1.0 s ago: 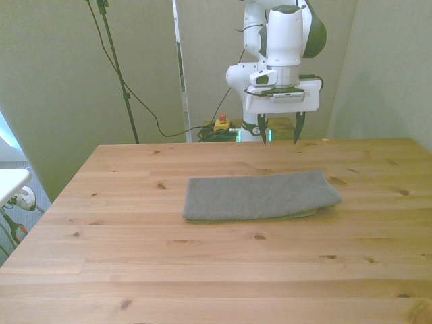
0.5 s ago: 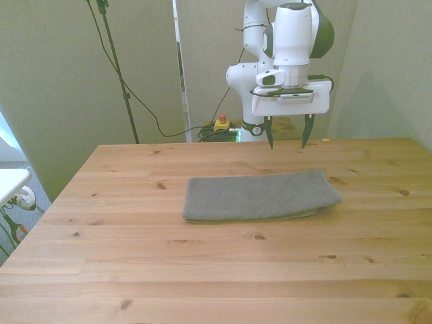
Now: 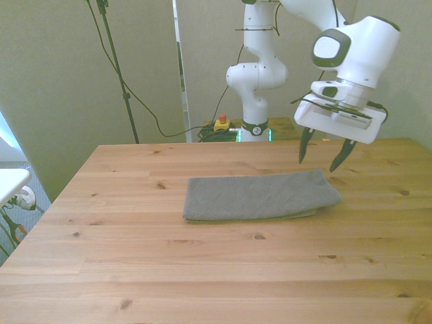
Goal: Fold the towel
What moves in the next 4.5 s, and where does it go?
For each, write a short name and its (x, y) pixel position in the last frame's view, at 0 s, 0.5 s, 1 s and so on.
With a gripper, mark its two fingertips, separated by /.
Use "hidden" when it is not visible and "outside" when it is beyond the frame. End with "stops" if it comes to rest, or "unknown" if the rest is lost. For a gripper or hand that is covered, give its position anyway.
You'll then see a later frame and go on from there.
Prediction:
gray towel: (259, 196) (259, 196) (259, 196) (259, 196) (259, 196) (260, 196) (263, 194) (253, 189) (240, 190) (231, 188)
gripper: (306, 162)/(334, 170) (323, 173)/(348, 184) (318, 178)/(341, 190) (301, 180)/(324, 194) (302, 183)/(322, 194) (310, 187)/(320, 193) (320, 173)/(320, 173) (276, 149)/(276, 149) (234, 153)/(234, 153) (219, 160)/(219, 160)

